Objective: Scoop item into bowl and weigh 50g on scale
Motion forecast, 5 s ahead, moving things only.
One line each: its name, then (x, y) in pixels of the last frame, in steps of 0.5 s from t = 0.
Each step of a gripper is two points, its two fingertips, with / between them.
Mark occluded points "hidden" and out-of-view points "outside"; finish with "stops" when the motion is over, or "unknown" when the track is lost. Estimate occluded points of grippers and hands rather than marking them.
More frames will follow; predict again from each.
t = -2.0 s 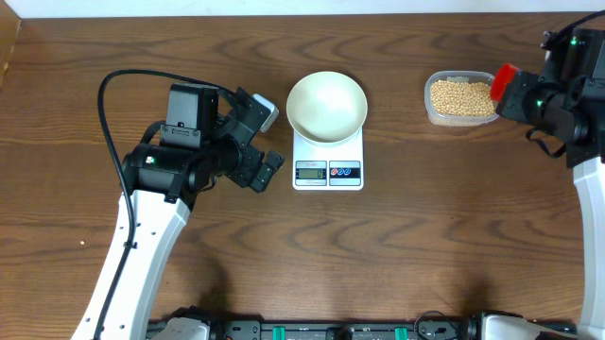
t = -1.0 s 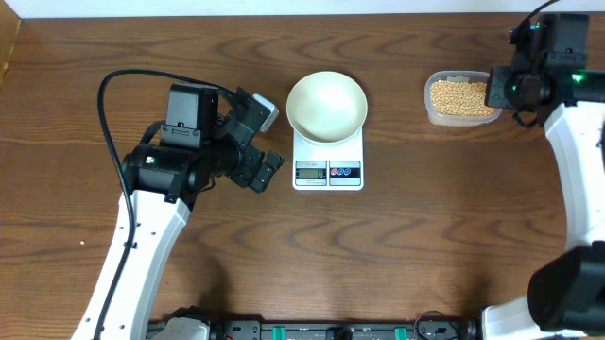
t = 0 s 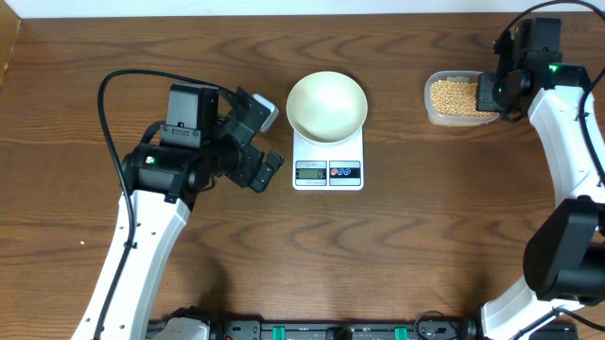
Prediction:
red scoop: hidden hidden hidden hidden hidden hidden hidden (475, 93) (487, 88) (484, 81) (461, 71)
robot's right gripper: (492, 95)/(492, 95) (492, 94)/(492, 94) (483, 100)/(483, 100) (466, 104)/(466, 104) (458, 102)/(458, 102) (471, 101)/(471, 101) (480, 100)/(480, 100) (487, 96)/(487, 96) (508, 96)/(508, 96) (511, 88)/(511, 88) (483, 80)/(483, 80)

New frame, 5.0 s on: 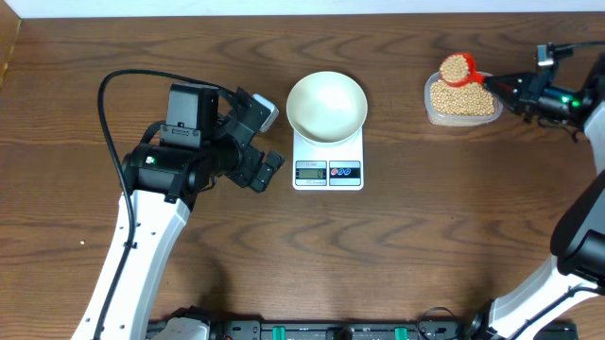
red scoop: (461, 71) (420, 63) (380, 71) (340, 83) (335, 88) (332, 91) (330, 90) (333, 82) (349, 73) (418, 36) (486, 66)
robot's right gripper: (483, 80)/(483, 80) (444, 70)/(444, 70) (402, 76)/(402, 76) (364, 87)/(364, 87) (358, 96)/(358, 96) (344, 98)/(344, 98) (341, 100)/(341, 100) (343, 92)/(343, 92) (355, 81)/(355, 81) (440, 42)/(440, 42) (496, 72)/(496, 72)

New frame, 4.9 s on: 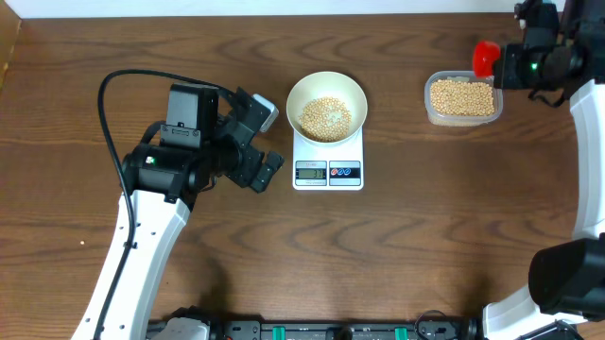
red scoop: (488, 59) (481, 91) (479, 97) (474, 98) (467, 97) (474, 93) (463, 82) (446, 68) (421, 51) (383, 48) (355, 42)
robot's right gripper: (495, 66)/(495, 66) (487, 96)/(487, 96) (481, 107)/(481, 107) (473, 108)/(473, 108) (466, 104)/(466, 104) (480, 102)/(480, 102) (490, 99)/(490, 99) (480, 89)/(480, 89) (440, 64)/(440, 64) (402, 63)/(402, 63) (377, 57)/(377, 57)

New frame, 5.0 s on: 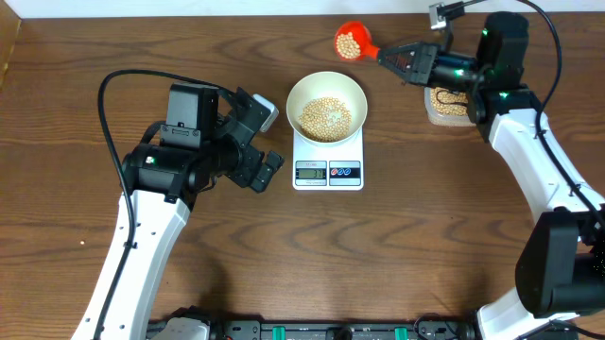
red scoop: (355, 42) (337, 71) (333, 86) (340, 82) (335, 84) (335, 84) (335, 83) (333, 84) (336, 82) (336, 82) (331, 85)
robot's right gripper: (377, 57)/(377, 57) (359, 79)/(359, 79) (351, 94)/(351, 94) (354, 92)/(354, 92) (349, 95)/(349, 95) (347, 95)/(347, 95) (349, 93)/(349, 93) (348, 94)/(348, 94) (352, 92)/(352, 92) (351, 93)/(351, 93) (347, 95)/(347, 95)

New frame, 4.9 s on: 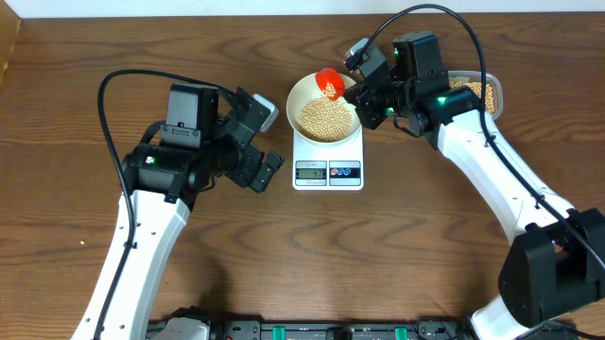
red scoop: (331, 85) (330, 86) (338, 79) (341, 78) (337, 83) (337, 80) (337, 78) (346, 69) (349, 63) (348, 65) (337, 75)
robot's right gripper: (347, 95)/(347, 95) (346, 96)/(346, 96) (356, 89)/(356, 89) (358, 88)/(358, 88) (353, 94)/(353, 94) (351, 95)/(351, 95) (355, 89)/(355, 89) (367, 75)/(367, 75) (368, 74)/(368, 74) (368, 74)/(368, 74) (352, 87)/(352, 87)

